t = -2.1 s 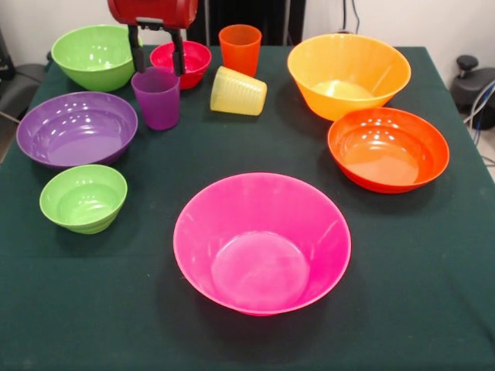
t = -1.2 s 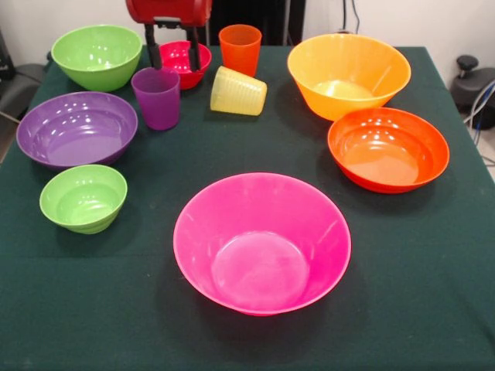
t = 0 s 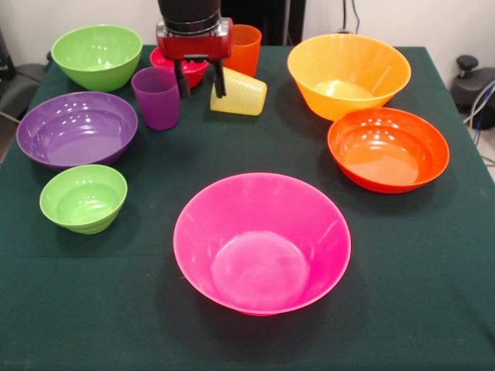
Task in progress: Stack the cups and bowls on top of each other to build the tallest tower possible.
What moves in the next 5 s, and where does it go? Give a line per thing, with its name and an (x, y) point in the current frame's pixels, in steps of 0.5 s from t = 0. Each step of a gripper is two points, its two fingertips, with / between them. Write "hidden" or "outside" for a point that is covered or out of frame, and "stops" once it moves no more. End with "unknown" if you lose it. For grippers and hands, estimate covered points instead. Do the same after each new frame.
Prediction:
red robot gripper: (186, 97)/(221, 97) (163, 93)/(199, 92) (128, 73)/(164, 76) (136, 73)/(172, 75) (146, 73)/(183, 73) (148, 71)/(185, 71) (149, 70)/(185, 70) (154, 74)/(189, 74) (165, 79)/(199, 78) (172, 82)/(207, 80) (172, 87)/(207, 85)

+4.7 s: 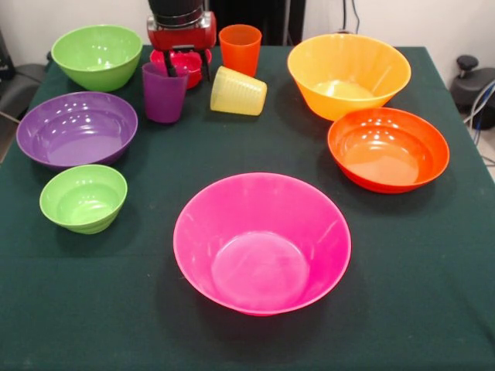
purple cup: (165, 92) (163, 94) (157, 97) (157, 97) (156, 97) (152, 97) (148, 98) (147, 98) (142, 90) (141, 94) (151, 111)
red robot gripper: (174, 82)/(208, 80) (170, 90)/(206, 89) (162, 95)/(198, 95) (156, 95)/(193, 96) (157, 95)/(188, 96) (160, 95)/(181, 95) (161, 94)/(175, 95) (159, 91)/(172, 93) (155, 84)/(167, 87) (153, 86)/(166, 89) (165, 103)/(179, 106)

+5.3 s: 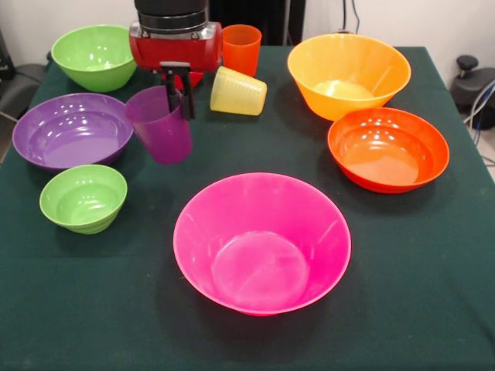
purple cup: (159, 124) (201, 125) (227, 126) (233, 127) (223, 127) (231, 141) (249, 164) (250, 179) (259, 182) (265, 177) (256, 169)
red robot gripper: (174, 115)/(189, 118) (218, 115)/(232, 117) (245, 117)/(260, 118) (251, 118)/(266, 119) (242, 119)/(258, 121) (253, 134)/(270, 135) (272, 158)/(290, 158) (272, 174)/(289, 175) (281, 178)/(297, 181) (287, 172)/(304, 175) (278, 164)/(296, 167)

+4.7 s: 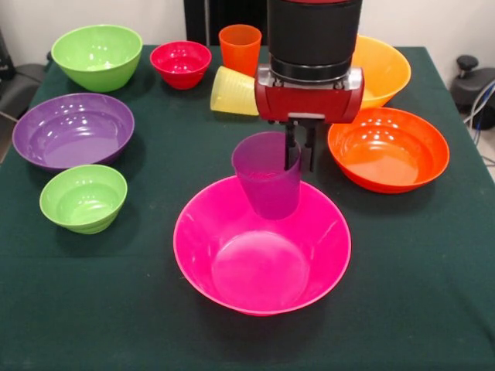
purple cup: (268, 175) (249, 165) (243, 161) (255, 162) (264, 162) (261, 190) (254, 246) (241, 226) (238, 231) stops
red robot gripper: (289, 169)/(307, 172) (271, 160)/(289, 163) (266, 156)/(284, 160) (277, 157)/(296, 161) (287, 156)/(306, 159) (278, 155)/(308, 160) (267, 156)/(321, 163) (268, 156)/(322, 163) (258, 158)/(313, 164) (230, 161)/(287, 169) (198, 169)/(255, 179)

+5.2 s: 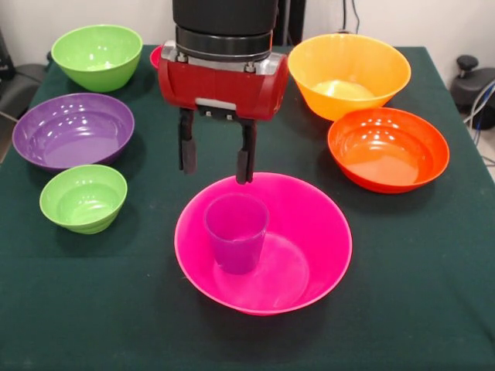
red robot gripper: (188, 173)/(244, 183) (194, 195)/(246, 204) (202, 207)/(251, 216) (207, 209)/(255, 219) (218, 211)/(243, 216) (224, 213)/(237, 215) (223, 220)/(237, 222) (232, 236)/(245, 238) (260, 235)/(272, 237) (284, 223)/(297, 224) (253, 205)/(266, 207)

